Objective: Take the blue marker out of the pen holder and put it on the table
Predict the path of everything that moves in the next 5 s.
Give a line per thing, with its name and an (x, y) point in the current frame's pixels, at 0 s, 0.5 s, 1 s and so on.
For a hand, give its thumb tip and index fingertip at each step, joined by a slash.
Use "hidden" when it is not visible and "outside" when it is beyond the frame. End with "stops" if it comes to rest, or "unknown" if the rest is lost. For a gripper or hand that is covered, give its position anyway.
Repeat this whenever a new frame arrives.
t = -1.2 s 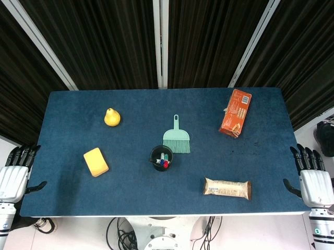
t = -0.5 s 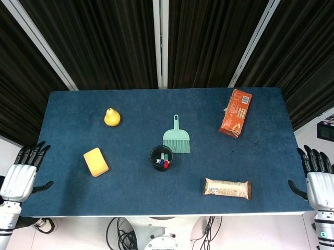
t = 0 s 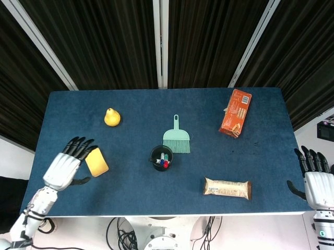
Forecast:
blue marker: (162, 158) (162, 158) (162, 158) (162, 158) (162, 158) (162, 158) (162, 158) (161, 154) (144, 144) (122, 136) (127, 142)
left robot hand: (90, 178)/(98, 146) (131, 173)/(143, 145) (152, 171)/(163, 144) (157, 167)/(166, 140) (159, 165)/(167, 141) (160, 166)/(165, 153) (161, 165)/(164, 158) (158, 161)/(161, 153) (140, 151)/(142, 143) (118, 141)/(119, 133) (122, 142)/(122, 131)
right robot hand: (288, 181)/(295, 149) (291, 182)/(298, 150) (294, 181)/(303, 149) (295, 181)/(304, 149) (296, 182)/(306, 149) (297, 181)/(307, 149) (297, 181)/(307, 149) (297, 181)/(307, 149) (295, 181)/(304, 149) (292, 181)/(301, 148) (295, 180)/(305, 148)

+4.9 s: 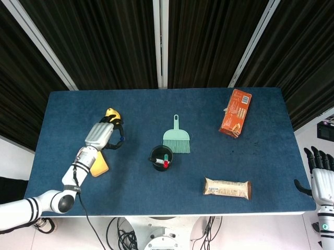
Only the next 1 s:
blue marker: (124, 139) (137, 153) (136, 153)
left robot hand: (122, 142)/(122, 136) (122, 144)/(123, 109) (77, 156)/(77, 126)

